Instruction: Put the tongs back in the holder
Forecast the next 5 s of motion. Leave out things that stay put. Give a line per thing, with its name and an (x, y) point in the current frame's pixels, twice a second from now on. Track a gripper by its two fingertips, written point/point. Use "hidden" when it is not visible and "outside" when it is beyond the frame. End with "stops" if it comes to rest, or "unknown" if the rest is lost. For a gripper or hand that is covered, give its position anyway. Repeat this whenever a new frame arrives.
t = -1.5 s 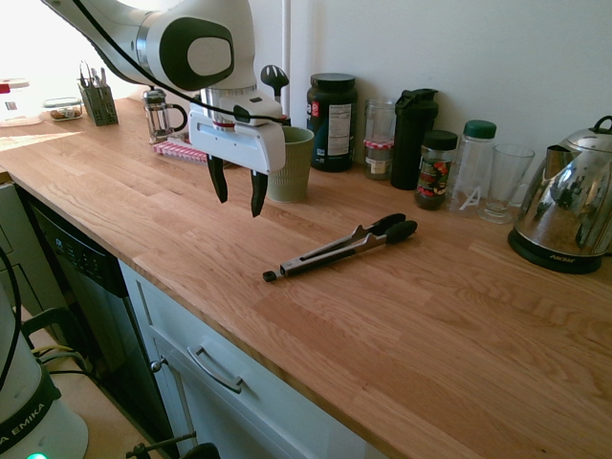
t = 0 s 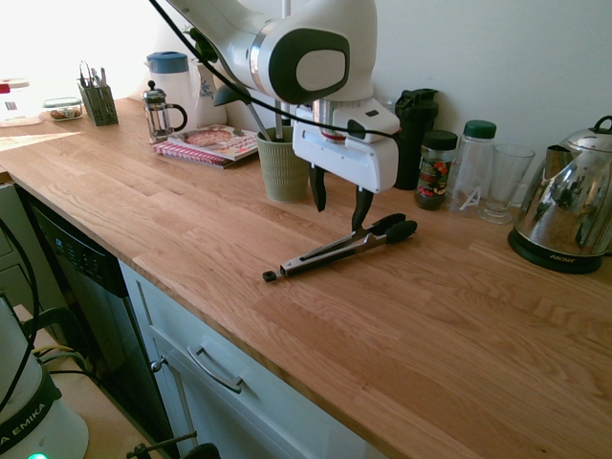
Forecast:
metal tongs with black tips: (350, 246) (348, 245) (346, 244) (347, 216) (348, 184) (344, 151) (320, 114) (296, 76) (300, 91) (305, 113) (301, 118)
gripper: (355, 224)/(323, 205) (363, 227)/(332, 209) (365, 225)/(343, 212) (357, 225)/(346, 219) (350, 219)/(350, 219) (350, 111)/(350, 111) outside (285, 20)/(285, 20) (305, 64)/(305, 64) (303, 74)/(303, 74) (288, 41)/(273, 39)

